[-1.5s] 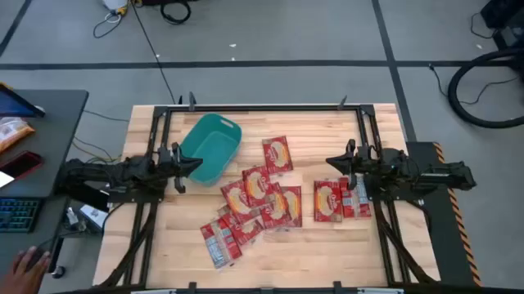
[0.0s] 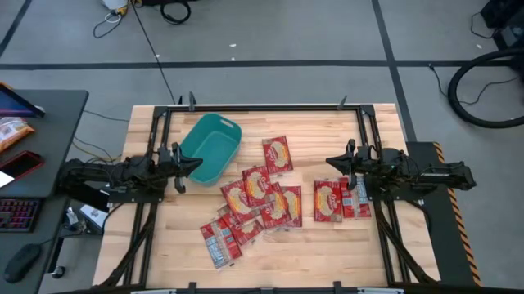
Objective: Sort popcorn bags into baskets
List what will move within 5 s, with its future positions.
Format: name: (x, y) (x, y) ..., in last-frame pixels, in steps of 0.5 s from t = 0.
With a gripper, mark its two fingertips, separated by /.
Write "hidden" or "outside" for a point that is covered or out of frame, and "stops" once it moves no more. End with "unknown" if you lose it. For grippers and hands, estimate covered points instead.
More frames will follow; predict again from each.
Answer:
robot's right gripper: (326, 160)/(326, 159) (325, 160)/(326, 159) (341, 130)/(341, 130) (339, 138)/(339, 138) (318, 148)/(318, 147) (293, 158)/(294, 158) (267, 178)/(267, 177) (256, 200)/(257, 189) (242, 223)/(241, 211) (235, 225)/(235, 214) (241, 217)/(241, 210)

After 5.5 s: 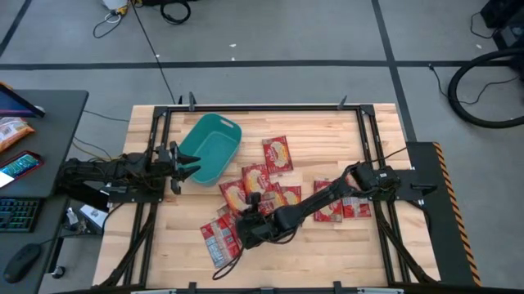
red popcorn bag: (238, 201) (247, 189) (232, 155) (215, 146) (207, 146) (204, 153) (202, 147) (210, 158) stops
red popcorn bag: (258, 184) (254, 163) stops
robot's left gripper: (200, 160)/(201, 166) (200, 159)/(200, 166) (199, 157)/(200, 164) (197, 163)/(196, 170) (196, 155)/(197, 162) (196, 155)/(197, 162) (196, 155)/(197, 162) (194, 147)/(196, 154) (198, 159)/(198, 166) (204, 163)/(204, 170) (205, 171)/(204, 178)
robot's right gripper: (240, 212)/(240, 212) (250, 177)/(250, 177) (238, 146)/(238, 146) (217, 141)/(217, 140) (205, 145)/(205, 145) (208, 144)/(208, 143) (218, 136)/(216, 131) (228, 149)/(226, 142) (244, 166)/(243, 159) (259, 193)/(260, 183) (298, 199)/(302, 189)

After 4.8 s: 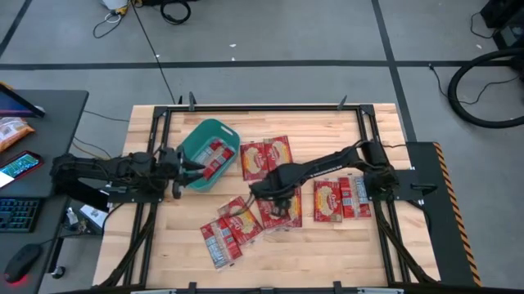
red popcorn bag: (327, 201) (327, 201) (327, 201) (331, 202) (324, 194) (300, 184) (279, 175) (261, 167) (247, 161) (228, 154) (209, 149)
robot's right gripper: (284, 202)/(287, 192) (308, 196)/(313, 187) (313, 187)/(319, 180) (312, 188)/(315, 184) (306, 182)/(306, 182) (284, 171)/(284, 171) (266, 168)/(266, 168) (252, 160)/(252, 160) (240, 155)/(240, 155) (223, 147)/(223, 147) (199, 142)/(199, 142)

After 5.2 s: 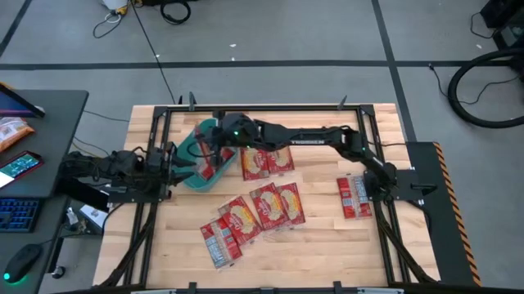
red popcorn bag: (203, 148) (206, 146) (205, 156) (208, 158) stops
robot's right gripper: (195, 137)/(195, 137) (197, 146)/(197, 146) (203, 162)/(203, 159) (210, 161)/(209, 153) (234, 174)/(234, 167) (249, 182)/(249, 175) (261, 183)/(262, 176) (271, 194)/(274, 188) (273, 195)/(280, 186) (268, 196)/(275, 188) (268, 194)/(269, 192)

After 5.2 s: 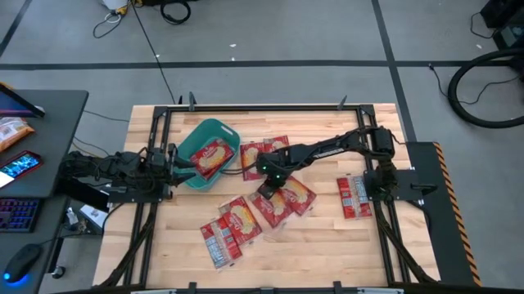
red popcorn bag: (271, 205) (250, 191) (220, 163) (204, 147) (201, 149) (201, 157) (201, 164) stops
robot's right gripper: (267, 191)/(268, 191) (247, 178)/(247, 178) (224, 146)/(224, 146) (216, 135)/(216, 135) (207, 140)/(208, 139) (204, 143)/(207, 142) (204, 146)/(207, 144) (206, 154)/(209, 150) (246, 179)/(248, 174) (305, 183)/(307, 178) (340, 191)/(344, 188)

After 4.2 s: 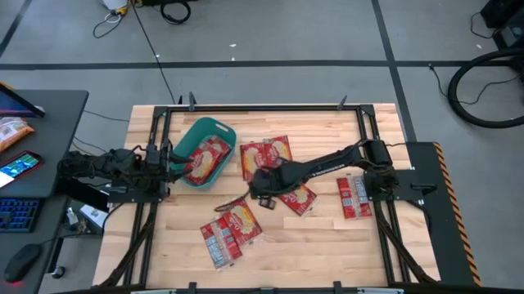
red popcorn bag with white label: (354, 197) (354, 197) (354, 197) (354, 197) (354, 197) (354, 197) (321, 186) (288, 175) (233, 167) (205, 152) (206, 158)
robot's right gripper: (269, 184)/(271, 179) (321, 189)/(324, 184) (339, 195)/(343, 192) (339, 197)/(350, 191) (339, 195)/(350, 191) (343, 197)/(350, 195) (333, 196)/(334, 195) (281, 179)/(281, 179) (234, 175)/(234, 175) (211, 159)/(211, 159) (208, 161)/(205, 159)

